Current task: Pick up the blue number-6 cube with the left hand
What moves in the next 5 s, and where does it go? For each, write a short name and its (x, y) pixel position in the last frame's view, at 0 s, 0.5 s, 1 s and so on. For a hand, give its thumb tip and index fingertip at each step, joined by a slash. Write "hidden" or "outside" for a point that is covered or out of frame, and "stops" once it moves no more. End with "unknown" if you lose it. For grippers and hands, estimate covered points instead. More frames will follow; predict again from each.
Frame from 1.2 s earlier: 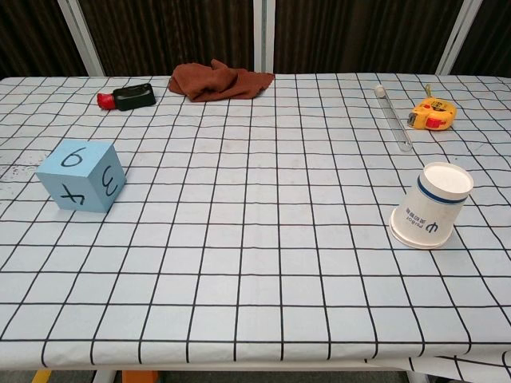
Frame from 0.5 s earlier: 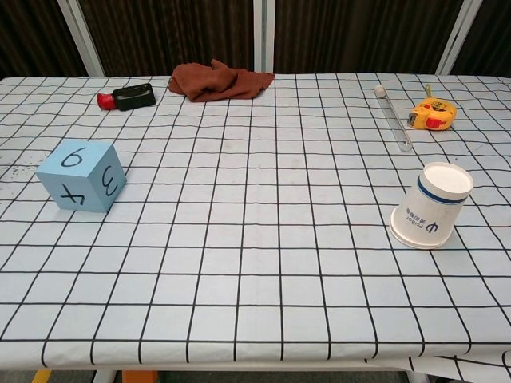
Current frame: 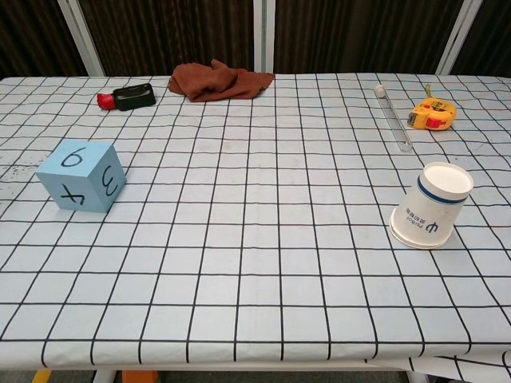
blue numbered cube: (82, 176) (82, 176) (82, 176) (85, 171) (92, 167) (90, 161) (80, 153) (66, 148) (50, 147) (38, 146) (35, 146)
left robot hand: outside (0, 223)/(30, 193) (19, 219)/(87, 198) (22, 202)/(85, 182) (51, 188)/(110, 173) (66, 167)/(116, 159) (70, 142)/(107, 142) (65, 124)/(91, 130) (43, 113)/(65, 120) (13, 106)/(33, 117) outside

